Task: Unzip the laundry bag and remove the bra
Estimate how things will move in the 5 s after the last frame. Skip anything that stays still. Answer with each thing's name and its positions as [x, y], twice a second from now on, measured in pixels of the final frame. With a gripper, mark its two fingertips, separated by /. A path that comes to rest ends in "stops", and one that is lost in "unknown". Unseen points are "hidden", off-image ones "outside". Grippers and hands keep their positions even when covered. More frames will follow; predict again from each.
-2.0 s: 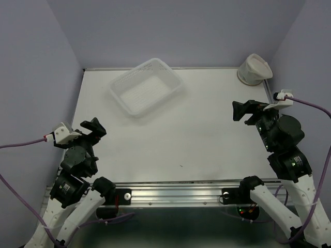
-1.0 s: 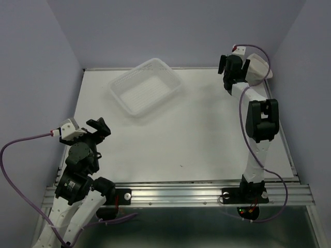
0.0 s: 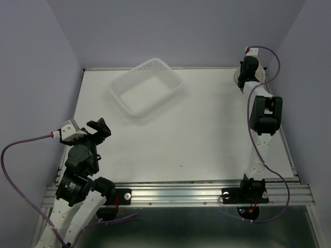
white mesh laundry bag: [251, 74] [228, 95] [207, 116] [199, 125] [198, 125] [190, 126] [182, 129] [179, 129] [176, 132] [174, 136] [175, 136]
robot's left gripper: [85, 127]/[102, 118] [80, 128]/[97, 119] [85, 126]/[102, 118] [85, 126]/[103, 118] [85, 126]/[103, 118] [85, 126]/[102, 118] [86, 125]/[103, 118] [117, 120]/[133, 116] [125, 119]/[140, 117] [127, 121]/[142, 119] [135, 129]/[150, 127]
robot's right gripper: [249, 70]/[249, 70] [225, 71]/[225, 71] [205, 114]/[207, 116] [208, 97]/[222, 99] [176, 120]/[191, 114] [182, 123]/[182, 123] [174, 118]/[174, 118] [182, 123]/[182, 123] [180, 123]/[180, 129] [183, 99]/[193, 97] [172, 130]/[187, 125]

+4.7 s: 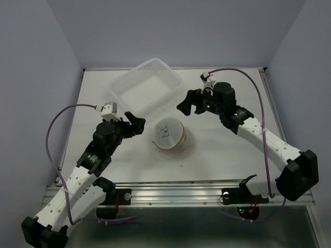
white mesh laundry bag: [174, 137] [176, 136] [179, 133] [184, 127] [181, 123] [180, 121] [180, 120] [180, 121] [180, 122] [180, 125] [182, 130]
robot's left gripper: [129, 122]/[144, 119] [135, 128]/[150, 126] [138, 132]/[152, 131] [147, 129]/[160, 132] [151, 133]/[161, 139] [158, 137]/[167, 146] [158, 133]/[166, 142] [156, 130]/[165, 140] [161, 133]/[166, 140] [165, 137]/[165, 137] [167, 135]/[167, 135]
robot's right gripper: [177, 107]/[190, 103] [175, 132]/[189, 128] [189, 125]/[190, 125] [189, 124]/[189, 124] [187, 117]/[187, 117] [187, 114]/[187, 114] [188, 115]/[188, 115] [189, 117]/[189, 117] [189, 118]/[189, 118] [189, 117]/[189, 117] [192, 127]/[192, 127]

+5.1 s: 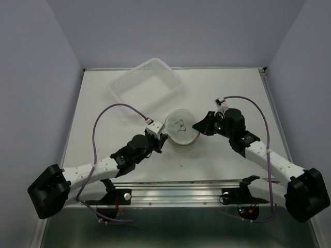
white mesh laundry bag: [182, 130] [173, 132] [174, 133] [178, 129] [181, 126] [184, 124] [186, 123] [185, 122] [183, 119] stops
robot's left gripper: [167, 136]/[167, 136] [166, 134]/[166, 134] [168, 138]/[168, 138] [174, 143]/[177, 144] [175, 134]/[190, 134] [167, 134]/[178, 132] [174, 129]/[176, 128] [176, 126]/[176, 126] [175, 123]/[175, 123] stops
robot's right gripper: [192, 126]/[192, 126] [188, 108]/[200, 105] [170, 117]/[178, 109] [184, 123]/[196, 118] [196, 117]/[211, 115] [194, 126]/[208, 123] [192, 136]/[200, 133] [190, 138]/[194, 136] [188, 141]/[191, 139] [186, 139]/[189, 138] [187, 137]/[190, 136]

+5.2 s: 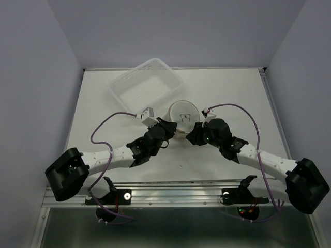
white mesh laundry bag: [183, 119] [183, 119] [178, 125] [176, 126] [177, 127] [178, 126] [175, 127] [176, 128] [185, 132] [184, 130] [183, 129]
robot's left gripper: [175, 123]/[176, 123] [175, 123]/[175, 123] [163, 129]/[163, 129] [156, 130]/[168, 124] [169, 144]/[180, 138] [174, 132]/[174, 132] [165, 131]/[165, 130] [163, 129]/[164, 128] [155, 127]/[167, 121] [165, 140]/[176, 133] [175, 130]/[175, 130]
robot's right gripper: [186, 136]/[189, 135] [189, 135]/[189, 135] [195, 134]/[195, 134] [192, 136]/[192, 136] [186, 138]/[186, 138] [185, 139]/[185, 139] [192, 137]/[192, 137] [190, 138]/[190, 138] [188, 140]/[188, 140] stops

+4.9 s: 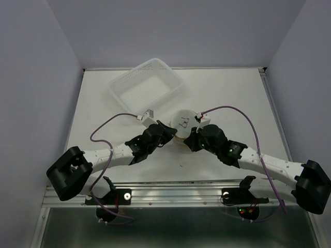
white mesh laundry bag: [185, 129] [177, 131] [183, 132] [188, 132] [186, 130] [183, 130] [180, 129] [183, 131] [184, 130] [181, 128] [177, 128]
robot's left gripper: [176, 130]/[176, 130] [164, 127]/[164, 127] [170, 126]/[170, 125] [166, 124]/[177, 119] [177, 138]/[185, 134] [180, 131]/[180, 131] [165, 131]/[165, 131] [164, 119]/[177, 113] [175, 135]/[186, 131] [180, 130]/[180, 130] [165, 131]/[165, 131]
robot's right gripper: [185, 140]/[185, 140] [193, 136]/[193, 136] [193, 139]/[193, 139] [188, 141]/[188, 141] [186, 141]/[186, 141] [190, 137]/[190, 137] [194, 138]/[194, 138] [194, 139]/[194, 139] [190, 140]/[190, 140] [190, 138]/[190, 138] [191, 137]/[191, 137]

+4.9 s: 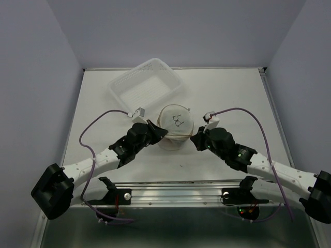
white mesh laundry bag: [175, 127] [182, 131] [180, 128] [179, 125] [176, 123] [169, 128] [166, 128] stops
black bra: hidden [182, 132] [180, 132] [179, 132] [176, 133] [170, 136] [168, 135] stops
robot's left gripper: [166, 131]/[166, 131] [162, 122]/[174, 117] [168, 128]/[180, 123] [179, 131]/[179, 131] [168, 128]/[168, 128] [162, 132]/[162, 132] [161, 131]/[161, 131] [149, 129]/[162, 123] [146, 110]/[158, 106] [152, 111]/[159, 109] [157, 111]/[157, 111]
robot's right gripper: [192, 137]/[192, 137] [192, 139]/[192, 139] [188, 140]/[188, 140] [187, 139]/[187, 139] [192, 133]/[192, 133] [186, 135]/[186, 135] [188, 135]/[203, 130] [189, 132]/[205, 127] [191, 130]/[207, 126] stops

